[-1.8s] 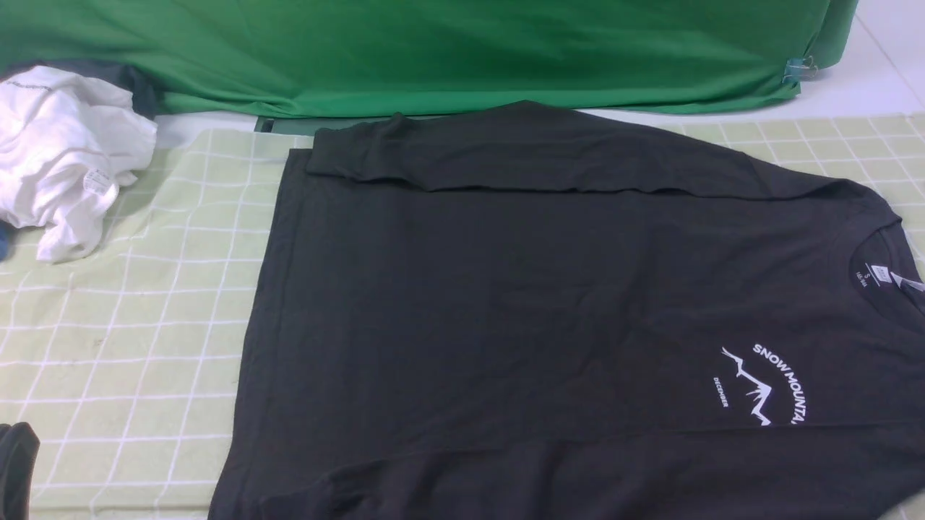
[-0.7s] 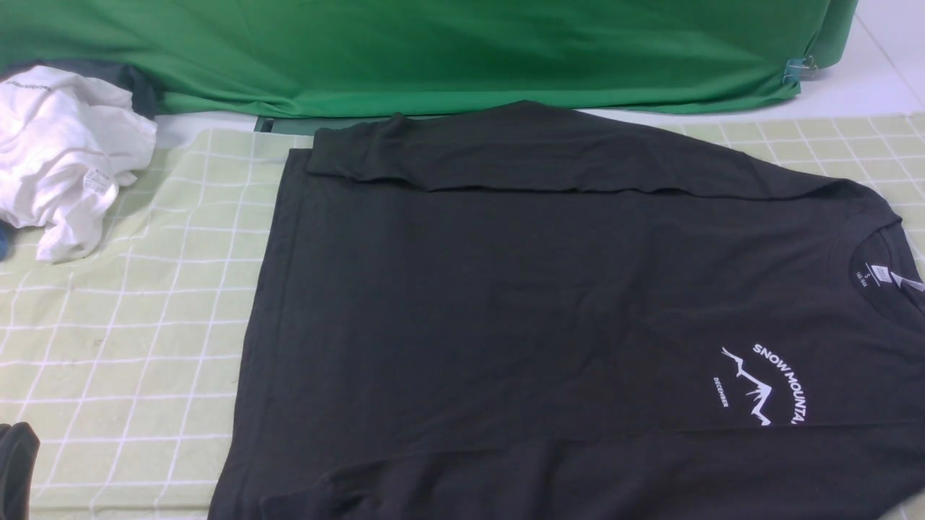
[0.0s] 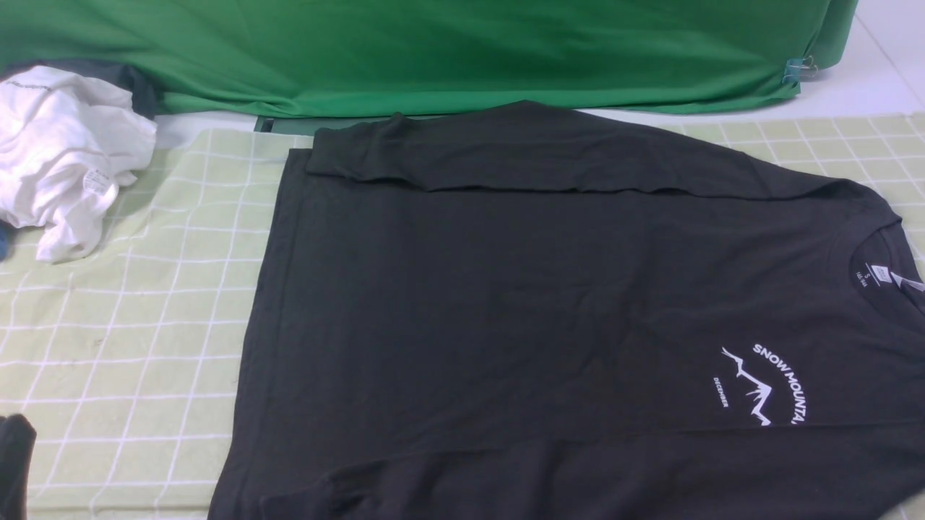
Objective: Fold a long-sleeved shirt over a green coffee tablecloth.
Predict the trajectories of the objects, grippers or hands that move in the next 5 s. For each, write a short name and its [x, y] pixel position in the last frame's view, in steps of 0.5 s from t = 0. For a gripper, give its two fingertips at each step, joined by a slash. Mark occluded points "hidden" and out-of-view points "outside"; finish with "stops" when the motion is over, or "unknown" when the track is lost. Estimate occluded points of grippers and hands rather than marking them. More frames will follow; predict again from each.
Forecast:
robot's left gripper: [4, 432]/[10, 431] outside outside [212, 453]/[219, 451] [235, 495]/[272, 484] [258, 505]/[302, 505] [264, 500]/[308, 498] [275, 513]/[282, 512] [255, 417]/[258, 416] [262, 321]/[264, 321] [263, 300]/[291, 295]

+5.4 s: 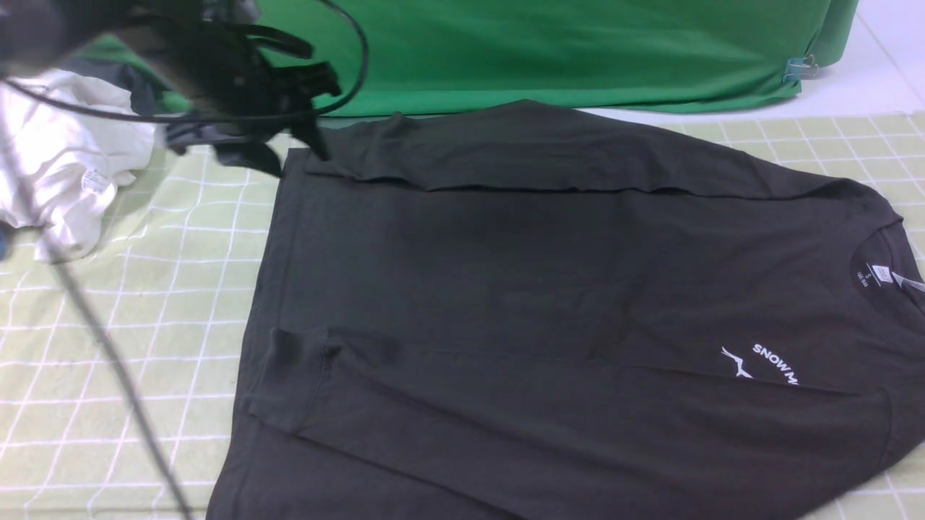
robot's left gripper: [286, 169]/[326, 155] [329, 183]/[361, 170] [344, 155]/[368, 138] [359, 152]/[360, 151] [317, 72]/[318, 71] [336, 166]/[341, 163] [340, 169]/[369, 148] [354, 170]/[367, 158] [378, 59]/[381, 56] [348, 116]/[352, 115] [320, 284]/[324, 283]

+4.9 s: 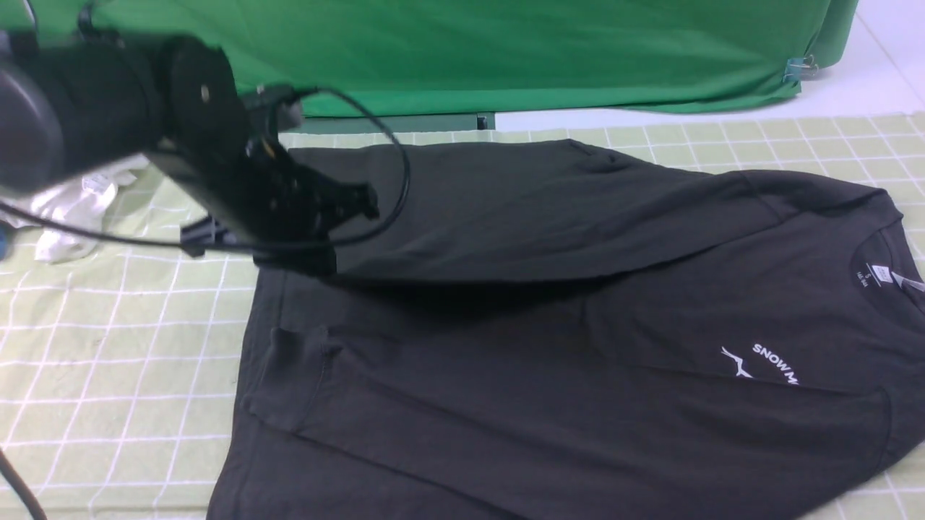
robot's left gripper: [319, 261]/[324, 260] [277, 330]/[308, 326] [162, 270]/[248, 266] outside outside outside outside outside [254, 515]/[257, 515] [254, 516]/[257, 516] outside
robot's right gripper: outside outside outside outside outside outside outside [820, 456]/[865, 430] outside outside outside

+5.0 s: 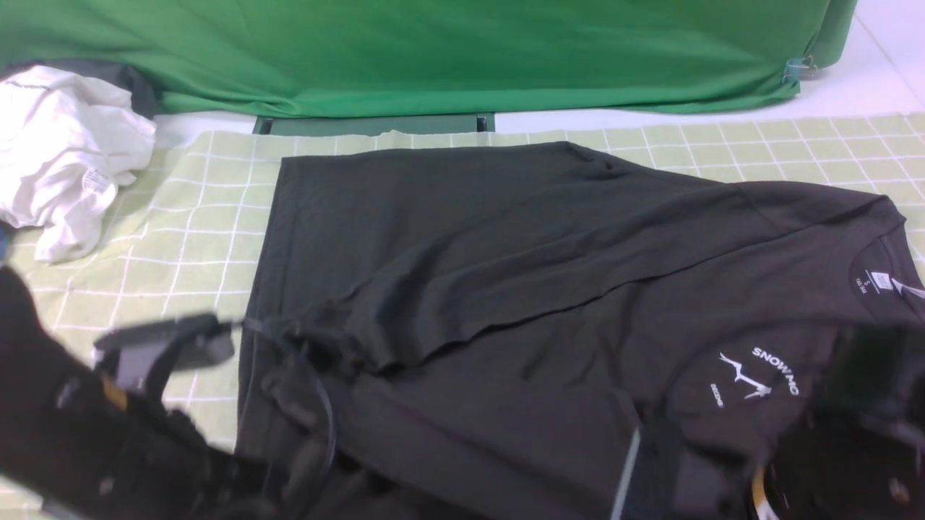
black long-sleeved shirt: [565, 350] [565, 355] [565, 356] [565, 354] [564, 321] [563, 289] [563, 269] [562, 248] [561, 229] stops
robot's left gripper: outside outside outside outside [272, 368]/[276, 368] [264, 195]/[267, 194] [264, 164]/[267, 162] [268, 177]/[270, 176] [264, 156]/[266, 155] [252, 124]/[274, 111] [240, 44]/[285, 20]
robot's right gripper: outside outside outside outside [705, 345]/[708, 340] [659, 215]/[662, 211] [646, 151]/[649, 148] [630, 148]/[633, 146] [624, 122]/[628, 119] [611, 120]/[648, 97] [764, 39]/[767, 38]

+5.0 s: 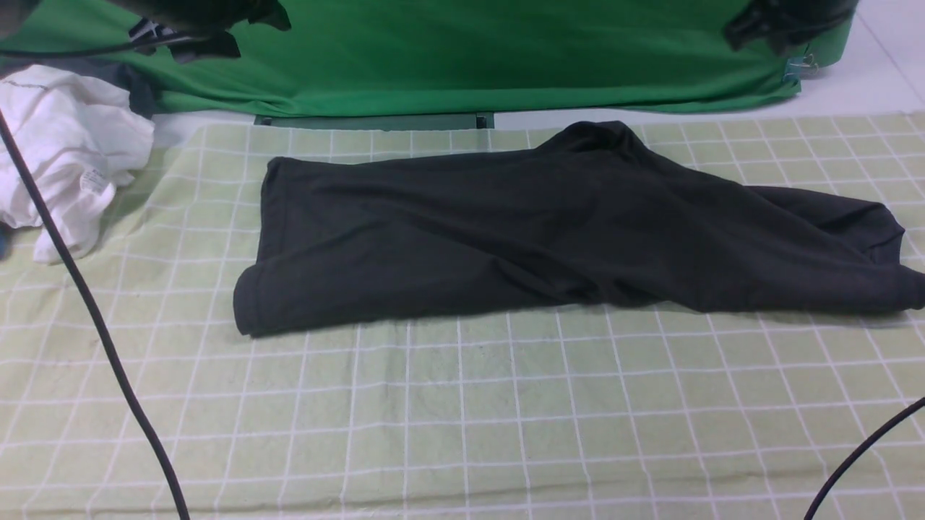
robot's left gripper: [240, 44]/[284, 20] [253, 44]/[277, 33] [263, 44]/[281, 36] [265, 47]/[283, 40] [266, 55]/[285, 47] [261, 64]/[281, 57] [259, 108]/[281, 102] [306, 187]/[333, 182] [291, 158]/[320, 159] [302, 172]/[329, 173] [291, 143]/[292, 143]
robot's right gripper: [778, 41]/[779, 40] [895, 172]/[914, 171] [856, 271]/[889, 271] [874, 286]/[893, 285] outside outside [909, 217]/outside [916, 211]/outside [916, 208]/outside [914, 209]/outside [906, 207]/outside

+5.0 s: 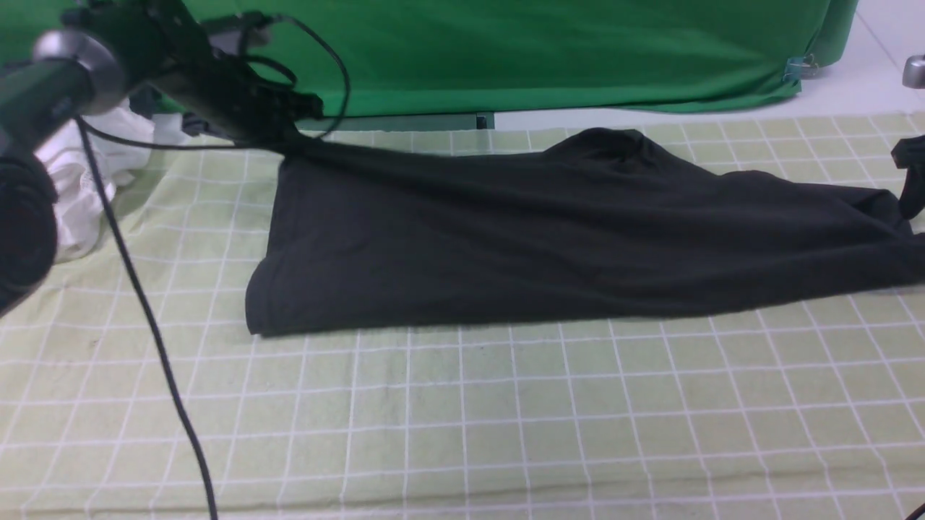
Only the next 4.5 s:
robot's left gripper: [291, 143]/[292, 143] [264, 133]/[270, 131] [244, 117]/[292, 102] [251, 114]/[299, 98] [251, 110]/[298, 95] [250, 110]/[298, 96] [252, 128]/[300, 114] [259, 152]/[307, 132] [248, 291]/[290, 279] [252, 318]/[294, 305]
robot's right gripper: [906, 207]/outside [879, 205]/[922, 208] [811, 202]/[845, 189] [820, 230]/[836, 222] [840, 159]/[840, 159] [837, 158]/[864, 146] [863, 208]/[924, 213] [874, 252]/[886, 252] stops

